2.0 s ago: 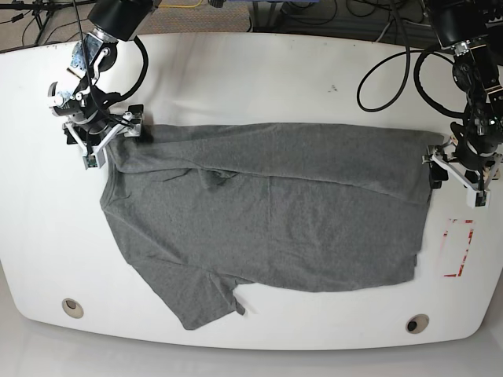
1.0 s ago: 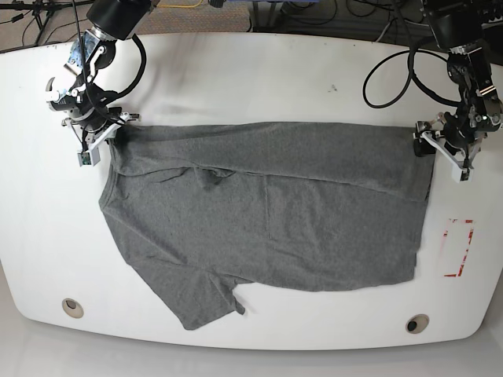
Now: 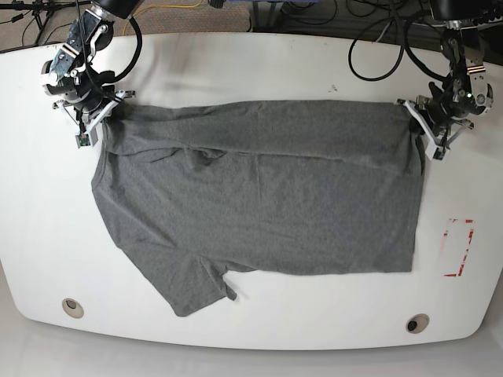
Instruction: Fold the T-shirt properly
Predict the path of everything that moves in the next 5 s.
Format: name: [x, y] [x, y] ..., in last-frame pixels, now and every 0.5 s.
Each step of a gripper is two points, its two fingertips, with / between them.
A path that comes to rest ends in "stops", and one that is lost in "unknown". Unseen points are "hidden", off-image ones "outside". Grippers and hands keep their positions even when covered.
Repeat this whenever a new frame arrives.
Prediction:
grey T-shirt: [257, 192] [257, 156] [260, 150] [260, 149] [260, 149] [260, 149] [260, 149] [260, 149] [260, 150] stops
robot's left gripper: [417, 134]/[415, 133] [432, 103]/[430, 102] [445, 106]/[431, 100] [444, 129]/[424, 119] [446, 140]/[426, 130] stops
robot's right gripper: [110, 119]/[107, 119] [104, 83]/[101, 84] [123, 79]/[93, 86] [133, 105]/[100, 112] [194, 112]/[163, 126] [222, 107]/[193, 124] [219, 109]/[208, 116] [213, 112]/[211, 113] [207, 141]/[206, 142] [205, 166]/[204, 166] [207, 153]/[178, 171]

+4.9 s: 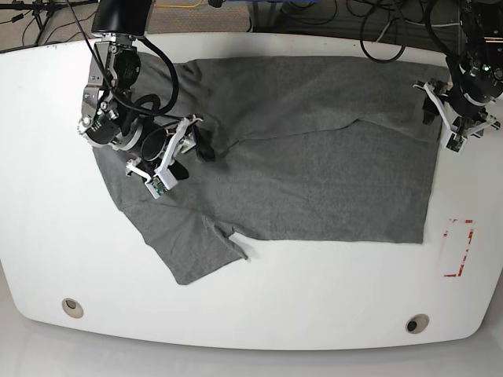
robot's left gripper: [447, 137]/[427, 127] [444, 136]/[424, 127] [430, 121]/[409, 114] [434, 107]/[415, 101] [439, 107]/[420, 101] [443, 108]/[425, 102] [443, 128]/[423, 119] [451, 165]/[430, 156] [455, 174]/[433, 166] stops
robot's right gripper: [210, 161]/[187, 175] [172, 125]/[145, 140] [142, 93]/[129, 99] [132, 77]/[122, 81] [124, 79]/[114, 82] [121, 78]/[111, 82] [114, 86]/[103, 91] [119, 124]/[108, 128] [169, 127]/[145, 138] [191, 133]/[183, 137] [211, 133]/[204, 137]

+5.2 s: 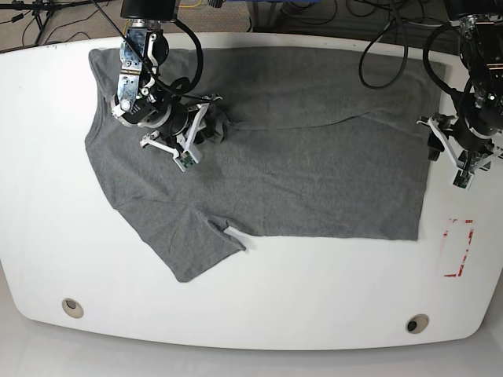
robot's left gripper: [453, 171]/[432, 162] [449, 182]/[427, 174] [450, 212]/[418, 204] [448, 224]/[417, 218] [446, 212]/[414, 206] [447, 213]/[416, 206] [446, 217]/[416, 212] [449, 226]/[423, 230] [436, 225]/[411, 229] [418, 229]/[393, 231] [402, 234]/[401, 234]
robot's right gripper: [208, 138]/[201, 142] [170, 176]/[161, 181] [148, 196]/[116, 206] [141, 205]/[113, 208] [132, 217]/[104, 218] [135, 211]/[109, 211] [135, 210]/[129, 210] [134, 210]/[133, 210] stops

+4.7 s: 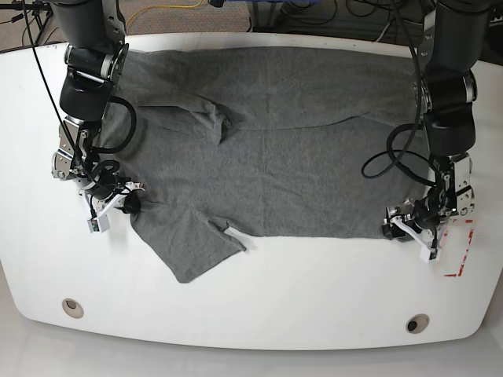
grey T-shirt: [257, 148] [257, 148] [256, 149] [256, 145] [258, 131] [259, 117] [258, 109] stops
robot's left gripper: [410, 231]/[388, 234] [402, 234]/[401, 234] [407, 247]/[406, 247] [412, 239]/[411, 239] [418, 221]/[417, 221] [423, 188]/[422, 187] [423, 165]/[422, 165] [430, 155]/[425, 154] [441, 161]/[413, 151] [443, 178]/[413, 167] [443, 179]/[413, 167]
robot's right gripper: [136, 209]/[134, 209] [136, 209]/[134, 209] [127, 211]/[126, 211] [115, 205]/[114, 206] [100, 189]/[99, 190] [111, 158]/[109, 159] [119, 135]/[116, 136] [118, 125]/[113, 126] [132, 131]/[101, 143] [152, 172]/[122, 179] [164, 187]/[137, 190]

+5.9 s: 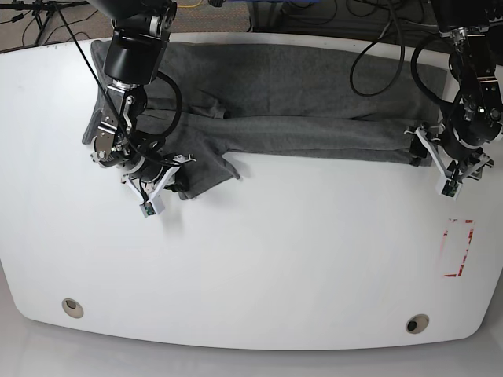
grey T-shirt: [258, 106] [258, 105] [262, 102] [264, 100] [264, 100] [264, 100] [264, 100] [263, 103] [259, 118] [252, 134] [251, 137]
robot's left gripper: [443, 179]/[414, 168] [442, 172]/[413, 162] [442, 171]/[413, 161] [442, 171]/[413, 161] [442, 171]/[413, 161] [432, 181]/[402, 173] [422, 155]/[404, 151] [415, 136]/[403, 133] [403, 155]/[390, 152] [399, 175]/[379, 171] [402, 191]/[380, 187]
robot's right gripper: [185, 187]/[184, 187] [181, 186]/[180, 186] [203, 148]/[202, 148] [223, 102]/[222, 102] [237, 70]/[219, 93] [173, 103]/[152, 117] [144, 105]/[141, 106] [142, 105]/[139, 106] [132, 127]/[129, 128] [127, 141]/[124, 141] [127, 142]/[124, 143]

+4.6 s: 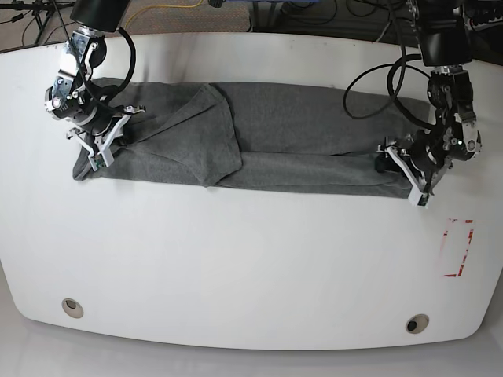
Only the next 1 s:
robot's left gripper: [400, 177]/[379, 173] [410, 190]/[388, 186] [418, 190]/[397, 187]

